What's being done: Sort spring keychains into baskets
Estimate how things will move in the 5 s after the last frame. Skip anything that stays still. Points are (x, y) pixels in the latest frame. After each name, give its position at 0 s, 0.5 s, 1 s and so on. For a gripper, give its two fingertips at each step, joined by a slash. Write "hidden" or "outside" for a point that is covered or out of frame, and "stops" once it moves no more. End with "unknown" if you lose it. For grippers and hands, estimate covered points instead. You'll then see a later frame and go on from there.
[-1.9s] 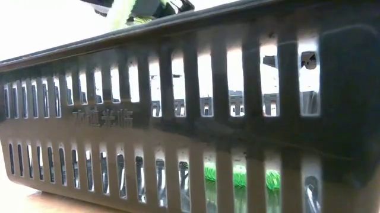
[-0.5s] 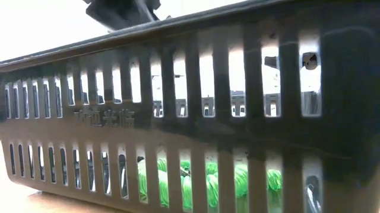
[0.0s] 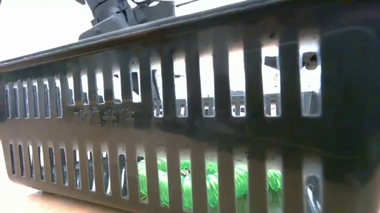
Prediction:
robot's left gripper: (160, 104)/(156, 104) (151, 126)/(147, 128) (147, 142)/(143, 143) (154, 154)/(151, 156) (155, 157)/(154, 157) (155, 157)/(155, 157) (162, 149)/(161, 149) (164, 123)/(164, 123) (169, 112)/(169, 112) (177, 81)/(176, 81) outside

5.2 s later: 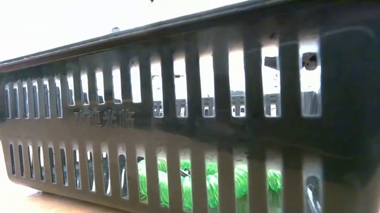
robot's left gripper: outside outside outside outside outside outside (210, 81)/(212, 80) (208, 139)/(215, 139) (199, 146)/(206, 147) (200, 148)/(200, 148) (200, 149)/(200, 149)

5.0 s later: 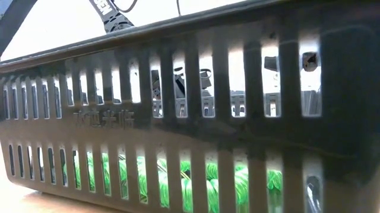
robot's left gripper: (200, 149)/(200, 149) (200, 150)/(200, 150) (200, 150)/(200, 150) (200, 150)/(200, 150) (200, 150)/(200, 150) (200, 150)/(200, 150) (200, 150)/(200, 150) (200, 150)/(200, 150) (200, 150)/(200, 150) (193, 127)/(193, 127) (179, 49)/(178, 48)

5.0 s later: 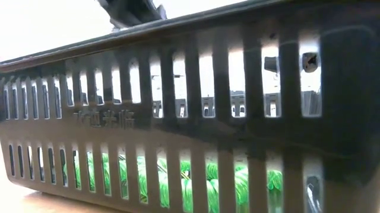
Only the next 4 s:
green spring keychain: hidden hidden hidden (150, 10) (156, 167) stops
robot's left gripper: (179, 49)/(178, 48) outside outside outside outside outside outside (81, 27)/(67, 17) (79, 46)/(65, 37)
robot's right gripper: (260, 62)/(258, 67) (260, 62)/(258, 67) (260, 62)/(258, 67) (260, 62)/(258, 67) (260, 62)/(258, 67) (259, 61)/(258, 66) (258, 56)/(257, 61) (296, 27)/(290, 33) (319, 30)/(310, 35)

